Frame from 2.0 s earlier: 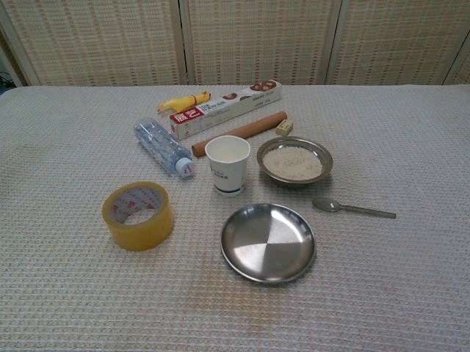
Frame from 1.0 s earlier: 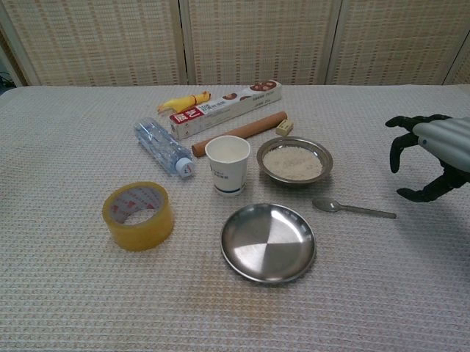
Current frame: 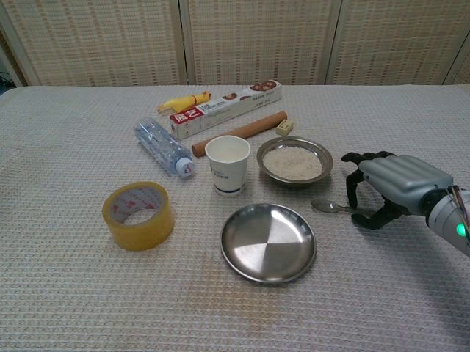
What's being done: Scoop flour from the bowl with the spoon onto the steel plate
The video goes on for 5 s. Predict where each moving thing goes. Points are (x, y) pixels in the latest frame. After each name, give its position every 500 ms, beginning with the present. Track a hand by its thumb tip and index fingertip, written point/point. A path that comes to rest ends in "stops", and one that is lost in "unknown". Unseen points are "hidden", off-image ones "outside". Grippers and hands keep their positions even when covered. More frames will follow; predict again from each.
translucent gray plastic spoon: (352, 210) (352, 210) (351, 208) (350, 206) (350, 203) (352, 202) (381, 167) (347, 115) (318, 140) (312, 155) (311, 156)
five-fingered robot hand: (352, 216)/(353, 206) (352, 215)/(352, 206) (352, 213)/(352, 205) (350, 211)/(350, 202) (351, 208)/(351, 199) (353, 207)/(353, 198) (383, 172)/(383, 163) (354, 117)/(352, 109) (327, 140)/(323, 133) (318, 158)/(315, 150) (311, 160)/(308, 153)

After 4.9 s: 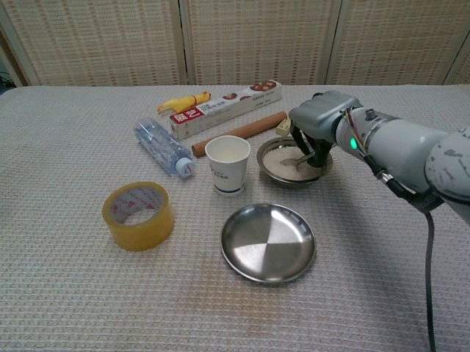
translucent gray plastic spoon: (310, 156) (316, 156) (329, 158) (318, 142) (278, 120) (253, 128) (253, 133) (246, 117) (270, 113) (301, 162) (280, 208)
five-fingered robot hand: (309, 161)/(306, 153) (317, 159)/(316, 153) (330, 161)/(330, 154) (319, 144)/(319, 138) (281, 124)/(281, 117) (255, 132)/(255, 125) (262, 130)/(257, 122) (259, 121)/(252, 114) (276, 117)/(274, 106) (303, 167)/(301, 157) (283, 213)/(281, 202)

